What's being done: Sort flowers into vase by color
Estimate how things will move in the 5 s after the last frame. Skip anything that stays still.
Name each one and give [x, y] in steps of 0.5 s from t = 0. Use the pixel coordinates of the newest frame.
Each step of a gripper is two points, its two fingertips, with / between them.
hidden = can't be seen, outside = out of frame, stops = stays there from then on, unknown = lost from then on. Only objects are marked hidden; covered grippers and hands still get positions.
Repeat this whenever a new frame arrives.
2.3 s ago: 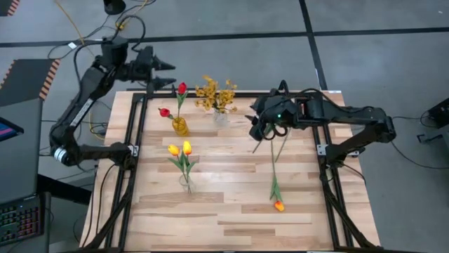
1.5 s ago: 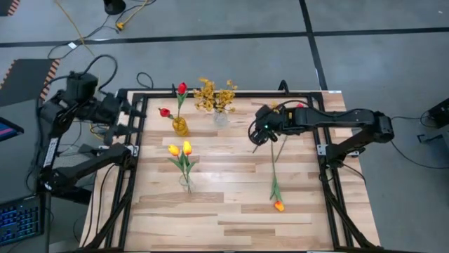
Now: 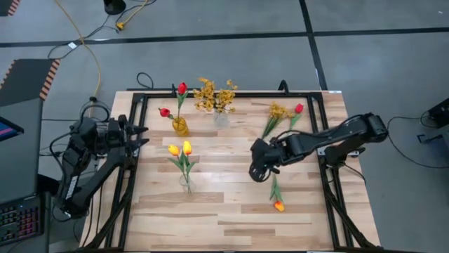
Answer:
yellow-orange tulip: [276, 186] [276, 186] [276, 186] [276, 186] [276, 186] [276, 186] [276, 186] [276, 187] [277, 188] [276, 189] [262, 171]
robot's left gripper: [148, 130]/[149, 140] [154, 119]/[154, 128] [162, 118]/[163, 127] [168, 124]/[170, 134] [171, 130]/[172, 140] stops
robot's right gripper: [253, 165]/[258, 158] [261, 168]/[267, 162] [262, 163]/[269, 158] [267, 171]/[275, 166] [273, 175]/[279, 171] [274, 177]/[278, 173] [272, 182]/[276, 178] [271, 182]/[276, 177] [274, 184]/[278, 180] [274, 184]/[275, 183] [262, 176]/[262, 175]

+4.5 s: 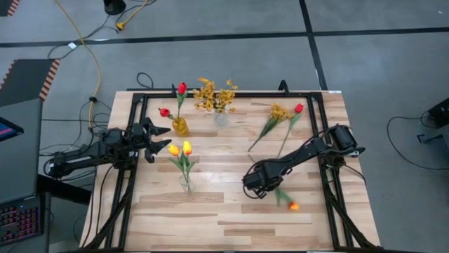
yellow-orange tulip: [276, 189] [262, 171] [248, 150] [233, 129] [227, 118] [224, 111] [222, 106] stops
robot's left gripper: [171, 131]/[172, 140] [171, 132]/[170, 142] [164, 128]/[163, 138] [159, 123]/[158, 133] [175, 112]/[175, 123] [195, 110]/[196, 122] [202, 110]/[204, 122] [207, 113]/[208, 122] [207, 113]/[208, 118] [209, 117]/[209, 119] [209, 118]/[209, 118]
robot's right gripper: [274, 184]/[275, 183] [262, 176]/[262, 175] [246, 151]/[246, 150] [228, 131]/[228, 130] [224, 120]/[224, 120] [222, 113]/[221, 112] [217, 109]/[216, 108] [214, 111]/[213, 110] stops

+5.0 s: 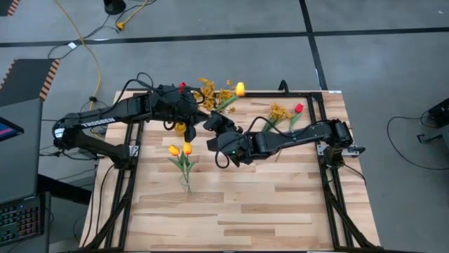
yellow-orange tulip: [222, 108] [222, 103] [221, 98] [208, 90] [187, 79] [197, 100] [205, 108] [206, 110] [207, 111] [211, 112] [220, 120]
robot's left gripper: [209, 118]/[209, 118] [208, 111]/[208, 111] [202, 104]/[202, 104] [197, 96]/[197, 96] [168, 91]/[168, 91] [179, 111]/[179, 111] [191, 119]/[191, 119] [194, 119]/[194, 119] [196, 119]/[196, 120] [189, 115]/[189, 124] [169, 114]/[170, 125]
robot's right gripper: [214, 111]/[213, 110] [217, 111]/[214, 108] [220, 107]/[218, 102] [224, 105]/[228, 97] [224, 110]/[228, 102] [204, 113]/[206, 104] [200, 117]/[201, 107] [200, 116]/[201, 109] [200, 114]/[200, 112] [201, 116]/[201, 114] [214, 117]/[214, 115]

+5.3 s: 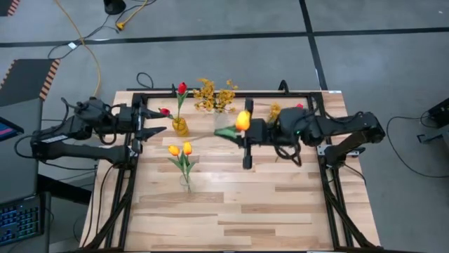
yellow-orange tulip: [228, 131] [212, 156] [206, 159] [201, 163] [198, 164] [195, 165] [190, 167] stops
robot's left gripper: [167, 117]/[167, 127] [168, 119]/[168, 129] [168, 119]/[168, 129] [169, 119]/[168, 129] [174, 121]/[174, 131] [176, 121]/[176, 131] [176, 121]/[175, 131] [176, 121]/[175, 131] [175, 121]/[175, 131] [159, 118]/[159, 128] [158, 120]/[158, 130]
robot's right gripper: [215, 133]/[216, 131] [205, 161]/[205, 160] [195, 171]/[195, 169] [195, 170]/[195, 168] [196, 167]/[196, 166] [192, 170]/[193, 168] [188, 172]/[188, 170] [188, 174]/[188, 168] [196, 176]/[196, 165] [213, 169]/[214, 158] [243, 147]/[245, 137]

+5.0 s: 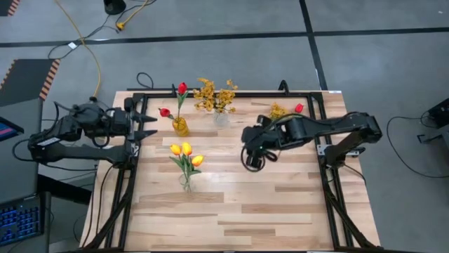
mustard-yellow flower bunch: [274, 120] [274, 120] [274, 120] [274, 120] [274, 120] [274, 119] [272, 118] [269, 116] [267, 102] [258, 82] [247, 76]
robot's left gripper: [158, 120]/[158, 130] [167, 127]/[168, 137] stops
robot's right gripper: [243, 147]/[245, 137] [262, 134]/[268, 130] [264, 130]/[271, 130] [263, 128]/[270, 129] [263, 129]/[270, 131] [265, 124]/[271, 127] [267, 128]/[271, 129] [267, 125]/[268, 125] [267, 114]/[268, 114] [257, 98]/[258, 98] [247, 90]/[247, 90]

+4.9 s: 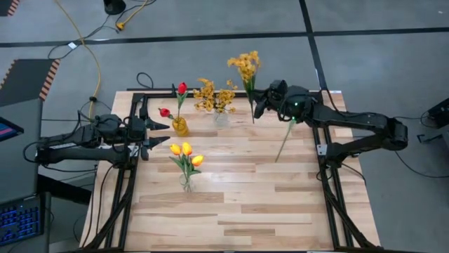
mustard-yellow flower bunch: [247, 75] [246, 81] [246, 89] [239, 93] [244, 100] [242, 112] [229, 119] [216, 113] [216, 108] [215, 102] [215, 99]
robot's right gripper: [247, 92]/[248, 91] [242, 95]/[243, 94] [238, 101]/[238, 100] [232, 102]/[232, 100] [233, 108]/[234, 106] [234, 119]/[235, 118] [226, 124]/[226, 123] [213, 112]/[213, 111] [214, 104]/[215, 102] [214, 102]/[215, 100] [215, 100]/[216, 98]

